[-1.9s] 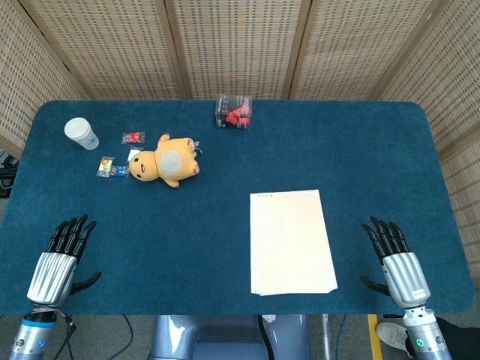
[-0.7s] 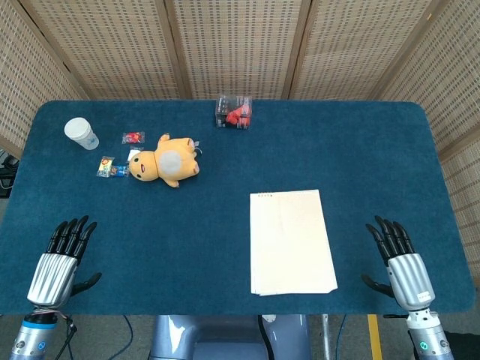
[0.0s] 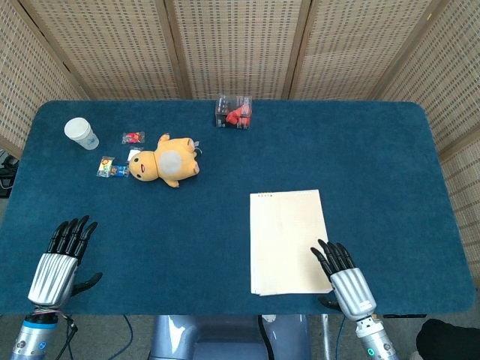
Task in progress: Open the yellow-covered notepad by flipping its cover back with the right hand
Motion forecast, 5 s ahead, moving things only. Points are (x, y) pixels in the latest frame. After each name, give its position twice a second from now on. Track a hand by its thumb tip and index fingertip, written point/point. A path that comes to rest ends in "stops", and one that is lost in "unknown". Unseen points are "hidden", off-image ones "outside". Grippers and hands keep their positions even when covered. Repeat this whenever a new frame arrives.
yellow-covered notepad: (290, 242) (290, 242) (290, 242) (290, 242) (288, 237) (287, 230) (285, 226) (283, 223) (281, 219) (280, 215) (278, 211)
right robot hand: (319, 298)/(311, 248) (313, 297)/(305, 248) (308, 296)/(300, 248) (305, 295)/(298, 248) (303, 289)/(298, 243) (303, 278)/(301, 238) (302, 272)/(300, 233) (299, 267)/(297, 227) (295, 263)/(293, 219) (293, 254)/(288, 210) (289, 251)/(283, 204)

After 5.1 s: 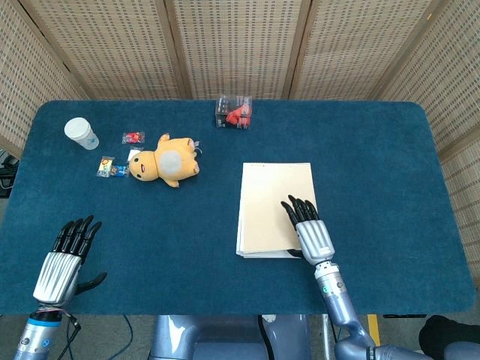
yellow-covered notepad: (277, 210) (275, 206) (277, 199) (276, 199) (276, 200) (283, 215) (293, 233) (304, 245) (315, 256) (320, 262) (320, 257)
left robot hand: (106, 273)/(101, 222) (107, 274)/(102, 223) (107, 274)/(103, 223) (108, 275)/(103, 224) (109, 275)/(104, 224) (109, 276)/(106, 225) stops
right robot hand: (288, 250)/(282, 202) (283, 243)/(275, 201) (287, 226)/(282, 199) (289, 215)/(289, 203) (290, 221)/(289, 209) (305, 241)/(301, 227) (320, 261)/(313, 245) (333, 276)/(326, 258) (347, 290)/(340, 271) (353, 288)/(345, 269) (345, 260)/(338, 242)

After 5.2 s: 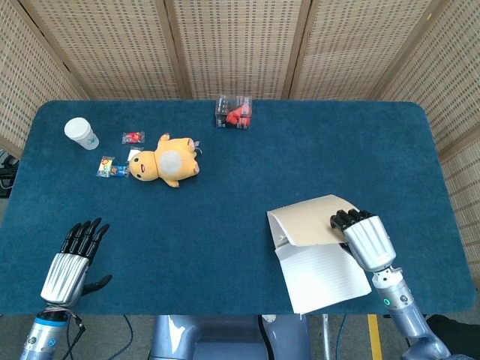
yellow-covered notepad: (319, 254) (318, 249) (314, 240) (309, 233) (303, 228) (298, 224) (290, 218) (287, 215) (286, 215) (284, 212) (281, 207)
right robot hand: (340, 244)/(333, 227) (327, 211)/(319, 195) (312, 189)/(307, 175) (299, 175)/(293, 161) (287, 165)/(281, 151) (277, 156)/(271, 143) (271, 148)/(265, 135) (266, 144)/(260, 130) (255, 147)/(250, 132) (249, 150)/(239, 124) (259, 151)/(242, 109)

